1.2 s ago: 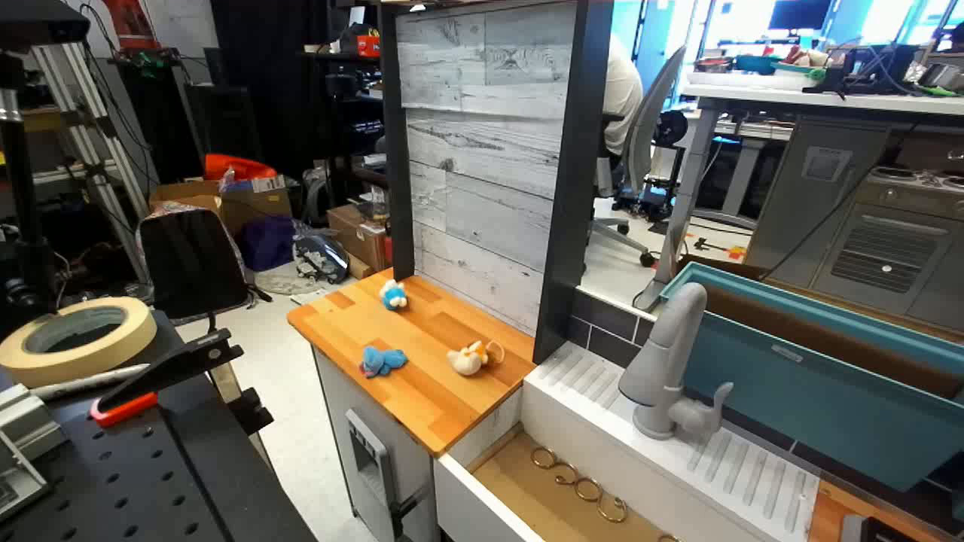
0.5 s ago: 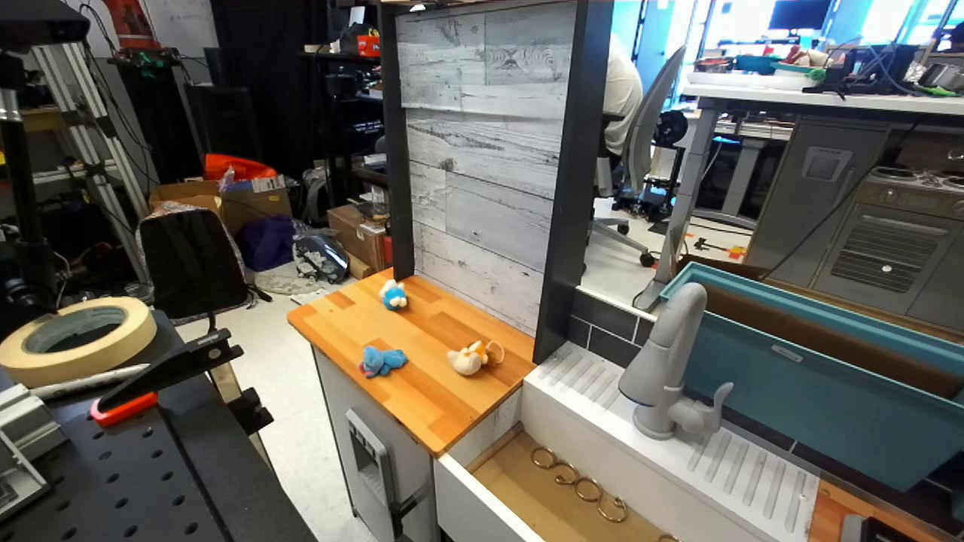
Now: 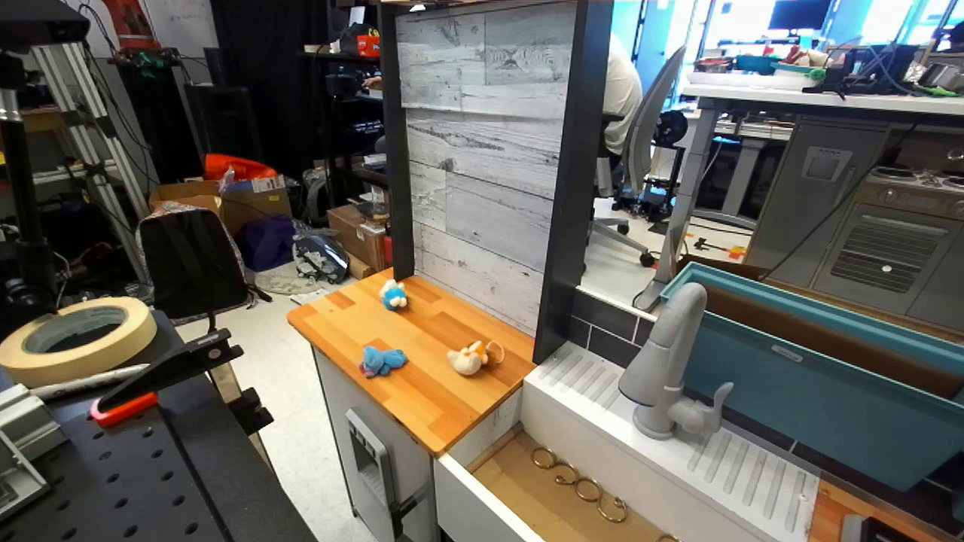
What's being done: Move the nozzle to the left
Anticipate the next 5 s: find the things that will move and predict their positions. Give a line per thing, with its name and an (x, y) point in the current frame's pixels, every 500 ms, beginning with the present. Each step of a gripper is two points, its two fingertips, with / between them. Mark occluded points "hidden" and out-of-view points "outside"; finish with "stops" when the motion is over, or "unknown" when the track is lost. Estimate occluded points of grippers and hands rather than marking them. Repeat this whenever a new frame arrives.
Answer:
gray toy faucet nozzle: (664, 360) (664, 360) (664, 360) (664, 360) (664, 360) (664, 359) (664, 358) (663, 357) (657, 352) (648, 346) (646, 347)
gripper: outside (842, 48)/(576, 83) (793, 213)/(623, 205) (743, 286)/(624, 269) (711, 348)/(609, 326) (675, 399)/(582, 374) (647, 419)/(578, 397) (641, 424)/(610, 414) (606, 410)/(606, 410) (565, 331)/(548, 329) (573, 311)/(521, 308)

